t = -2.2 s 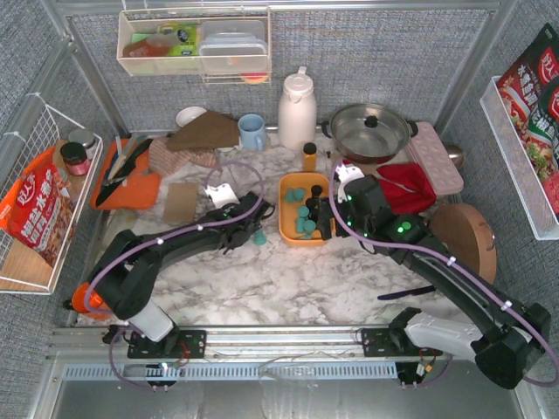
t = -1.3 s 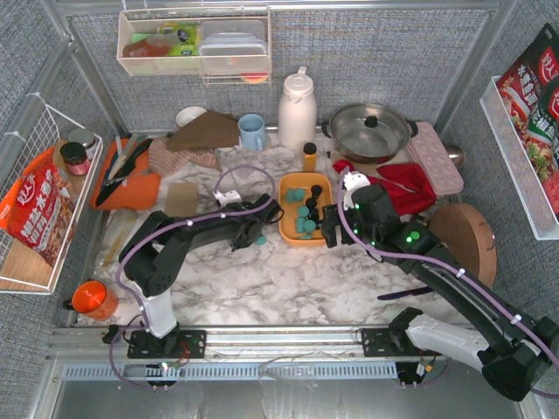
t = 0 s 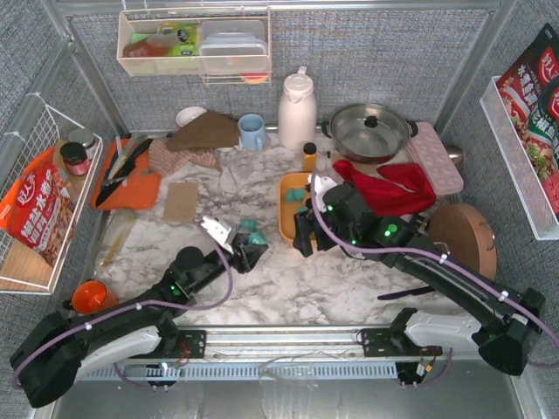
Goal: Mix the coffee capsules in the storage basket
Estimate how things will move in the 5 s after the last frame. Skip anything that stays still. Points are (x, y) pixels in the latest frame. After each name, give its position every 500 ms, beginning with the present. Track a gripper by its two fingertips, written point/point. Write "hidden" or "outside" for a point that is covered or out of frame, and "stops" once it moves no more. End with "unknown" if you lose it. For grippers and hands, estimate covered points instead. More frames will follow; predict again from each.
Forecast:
teal coffee capsule: (255, 237) (259, 247) hidden hidden hidden hidden hidden hidden (321, 223) (323, 231) hidden
robot's left gripper: (257, 236)/(268, 246) (265, 244)/(273, 259) (268, 242)/(275, 259) (269, 238)/(279, 260) (262, 234)/(278, 264) (241, 221)/(265, 243) (213, 226)/(244, 234) (195, 231)/(227, 233) (195, 233)/(228, 235) (218, 238)/(248, 237) (240, 230)/(265, 228)
robot's right gripper: (294, 244)/(316, 232) (264, 253)/(284, 240) (254, 257)/(273, 246) (260, 253)/(266, 250) (262, 252)/(271, 247) (281, 232)/(291, 227) (307, 211)/(318, 206) (306, 211)/(316, 208) (299, 215)/(324, 209) (313, 214)/(340, 209) (320, 223)/(347, 217)

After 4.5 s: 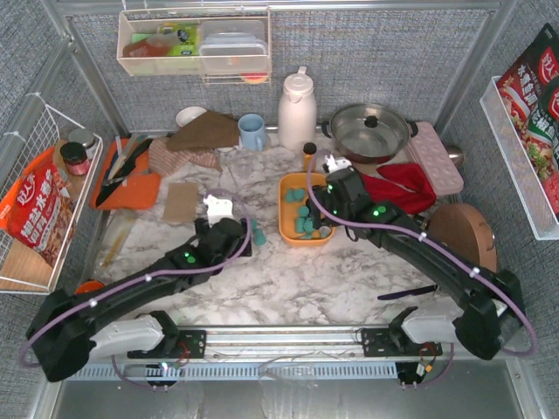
teal coffee capsule: (259, 237) hidden hidden hidden hidden (260, 238) (261, 247) hidden hidden (261, 253) (267, 250)
robot's left gripper: (217, 238)/(248, 238) (240, 230)/(264, 228) (255, 236)/(270, 235) (255, 240)/(265, 239) (250, 229)/(262, 230) (259, 237)/(268, 245) (265, 241)/(272, 252) (264, 244)/(271, 256) (264, 242)/(271, 255) (259, 234)/(277, 264) (244, 223)/(267, 249)
robot's right gripper: (313, 214)/(340, 208) (320, 223)/(347, 217) (323, 227)/(349, 220) (322, 228)/(347, 221) (320, 229)/(345, 222) (299, 240)/(321, 229) (267, 249)/(287, 237) (257, 250)/(274, 240) (257, 250)/(268, 244) (259, 248)/(264, 246) (272, 242)/(279, 239)

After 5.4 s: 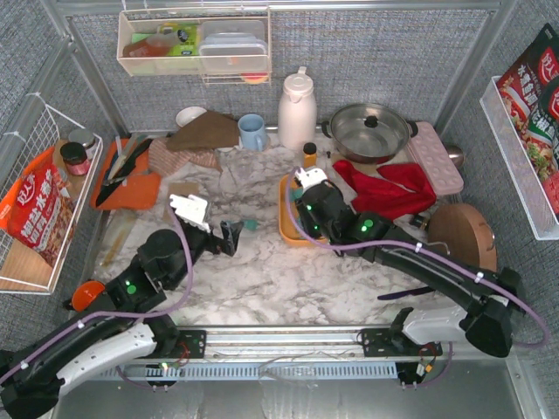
teal coffee capsule: (231, 227) (231, 227) (231, 227) (231, 227) (231, 227) hidden hidden hidden hidden hidden (267, 222)
teal coffee capsule: hidden hidden hidden hidden hidden hidden hidden hidden (301, 268) (336, 291) (368, 313)
robot's left gripper: (212, 209)/(243, 222) (209, 224)/(240, 239) (209, 226)/(239, 241) (208, 226)/(239, 240) (203, 231)/(235, 231) (208, 223)/(236, 210) (218, 226)/(238, 210) (224, 232)/(236, 220) (228, 226)/(229, 225) (226, 219)/(232, 215) (267, 224)/(273, 227)
robot's right gripper: (303, 220)/(310, 217) (299, 205)/(306, 202) (283, 209)/(293, 205) (285, 206)/(304, 199) (318, 212)/(340, 205) (334, 227)/(356, 219) (335, 228)/(357, 221) (336, 228)/(357, 220) (335, 228)/(357, 221) (331, 233)/(352, 225) (317, 232)/(336, 224)

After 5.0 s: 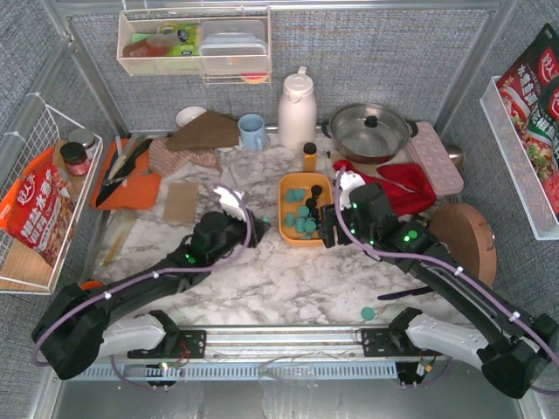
teal coffee capsule: (265, 221) hidden hidden (293, 244) hidden hidden (310, 224) stops
robot's left gripper: (263, 221)/(269, 224) (290, 237)/(294, 244) (296, 238)/(300, 245) (295, 233)/(303, 246) (270, 222)/(292, 249) (222, 215)/(255, 224) (194, 227)/(228, 236) (190, 235)/(224, 244) (186, 233)/(219, 241) stops
robot's right gripper: (319, 232)/(339, 224) (293, 235)/(309, 228) (291, 238)/(303, 233) (295, 238)/(297, 237) (306, 221)/(312, 219) (314, 214)/(321, 212) (316, 220)/(345, 212) (355, 267)/(388, 271) (355, 293)/(385, 302) (358, 310)/(366, 313) (353, 305)/(371, 310)

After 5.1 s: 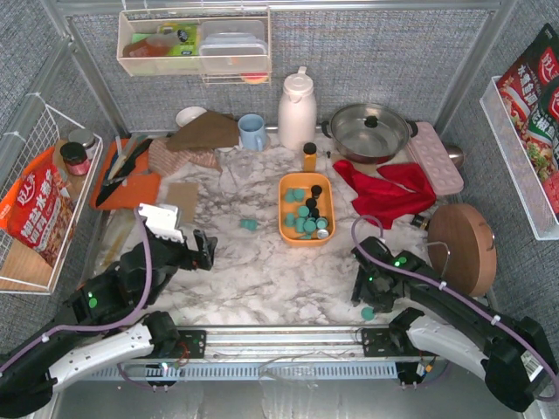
teal coffee capsule: (368, 313) (366, 313) (344, 302) (322, 291) (321, 291) (321, 290) (321, 289) (321, 284) stops
robot's right gripper: (354, 303)/(371, 308) (350, 298)/(369, 307) (340, 304)/(360, 308) (306, 283)/(326, 286) (316, 293)/(335, 295) (312, 295)/(330, 295) (312, 293)/(322, 292) (307, 285)/(328, 283) (309, 282)/(328, 279) (317, 283)/(328, 281) (316, 277)/(324, 276)

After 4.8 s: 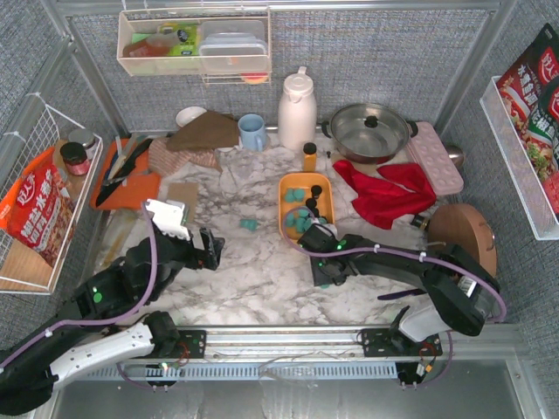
teal coffee capsule: (324, 283) (325, 281) (325, 279) (325, 279) hidden hidden hidden hidden (321, 223) stops
robot's left gripper: (192, 231)/(225, 239) (193, 232)/(226, 239) (195, 232)/(227, 240) (196, 231)/(228, 239) (195, 231)/(227, 239) (194, 231)/(227, 239) (205, 232)/(237, 240) (211, 231)/(243, 238) (212, 222)/(243, 225) (229, 220)/(257, 225) (240, 224)/(261, 228)
robot's right gripper: (317, 282)/(327, 281) (314, 265)/(323, 263) (314, 279)/(339, 272) (314, 278)/(331, 273) (319, 278)/(329, 275) (320, 271)/(329, 268) (310, 227)/(320, 224) (307, 223)/(325, 219) (316, 211)/(346, 204) (326, 223)/(356, 216) (327, 227)/(355, 218)

